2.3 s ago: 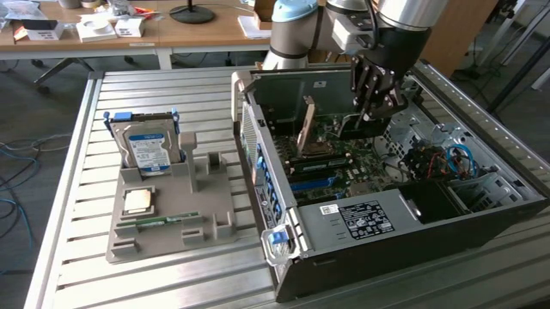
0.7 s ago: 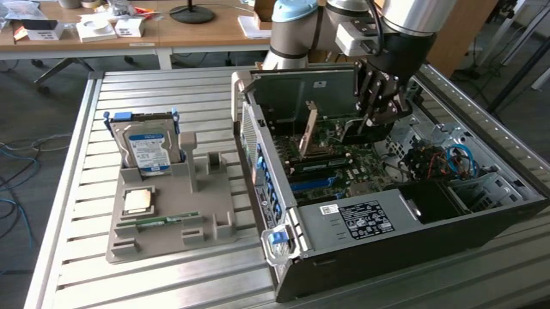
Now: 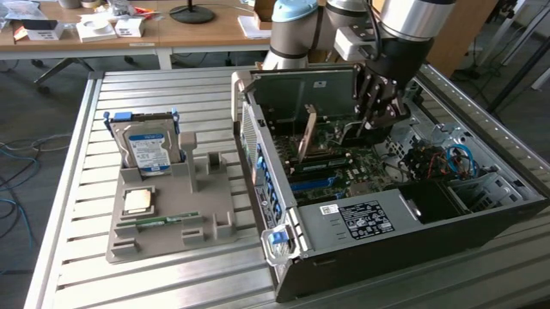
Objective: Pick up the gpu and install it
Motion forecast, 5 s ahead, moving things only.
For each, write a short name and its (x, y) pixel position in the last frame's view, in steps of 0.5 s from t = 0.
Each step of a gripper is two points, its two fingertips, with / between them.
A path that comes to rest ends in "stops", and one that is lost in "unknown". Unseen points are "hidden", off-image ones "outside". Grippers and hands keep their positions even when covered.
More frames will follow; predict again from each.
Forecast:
graphics card: (341, 137) (340, 142) (338, 144) (338, 145) (338, 146) (337, 148) (336, 150) (335, 151) (334, 152) stops
gripper: (358, 127)/(362, 133) (356, 131)/(360, 137) (355, 133)/(359, 140) (355, 134)/(359, 140) (355, 134)/(359, 141) (354, 136)/(358, 143) (353, 139)/(357, 145) (353, 139)/(356, 146) (352, 139)/(356, 145) (351, 138)/(354, 145) (348, 142)/(352, 148)

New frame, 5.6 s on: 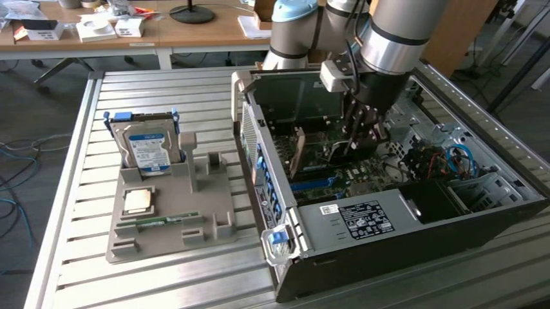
graphics card: (330, 155) (329, 157) (328, 158) (326, 159) (325, 161) (324, 162) (323, 162) (321, 163) (319, 164) stops
gripper: (346, 145)/(350, 151) (345, 147)/(348, 154) (344, 148)/(348, 154) (343, 148)/(346, 155) (341, 150)/(344, 157) (339, 152)/(343, 158) (339, 153)/(342, 159) (337, 153)/(340, 159) (335, 154)/(338, 161) stops

